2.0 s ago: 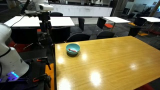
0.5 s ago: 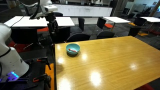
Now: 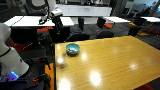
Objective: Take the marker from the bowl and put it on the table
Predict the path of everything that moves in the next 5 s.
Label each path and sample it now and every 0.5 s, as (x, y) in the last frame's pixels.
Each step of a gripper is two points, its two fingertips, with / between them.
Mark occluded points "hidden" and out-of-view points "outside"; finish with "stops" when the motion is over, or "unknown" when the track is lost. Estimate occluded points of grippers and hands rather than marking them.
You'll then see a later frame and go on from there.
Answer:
gripper: (61, 36)/(63, 32) (64, 36)/(66, 32) (68, 38)/(69, 34) (69, 40)/(70, 36) (69, 41)/(71, 37) (70, 44)/(72, 40) (71, 46)/(73, 42) (71, 48)/(75, 44) (73, 50)/(76, 46) (73, 51)/(77, 47) (73, 52)/(76, 48)

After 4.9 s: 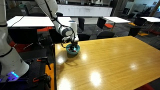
red and white marker: (73, 50) (73, 50) (73, 50) (74, 49) (74, 49) (74, 49) (73, 52) (72, 56) (72, 59) (72, 60) (72, 62)
gripper: (73, 51)/(76, 48) (73, 52)/(76, 49) (74, 51)/(75, 50) (75, 50)/(75, 49) (75, 49)/(76, 48) (75, 50)/(76, 49) (74, 53)/(75, 52) (72, 57)/(74, 57) (71, 60)/(73, 59) (71, 61)/(72, 61) (71, 63)/(73, 62)

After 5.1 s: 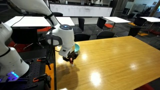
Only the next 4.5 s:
red and white marker: (72, 62) (72, 62) (72, 62) (72, 67) (72, 70) (72, 72) (71, 73) (69, 74) (67, 74) (70, 74)
gripper: (71, 63)/(73, 62) (71, 62)/(73, 62) (72, 62)/(74, 62) (72, 67)/(74, 67) (71, 70)/(74, 70) (69, 70)/(77, 68) (68, 69)/(78, 67) (68, 67)/(78, 63) (67, 60)/(77, 54) (67, 60)/(77, 54)

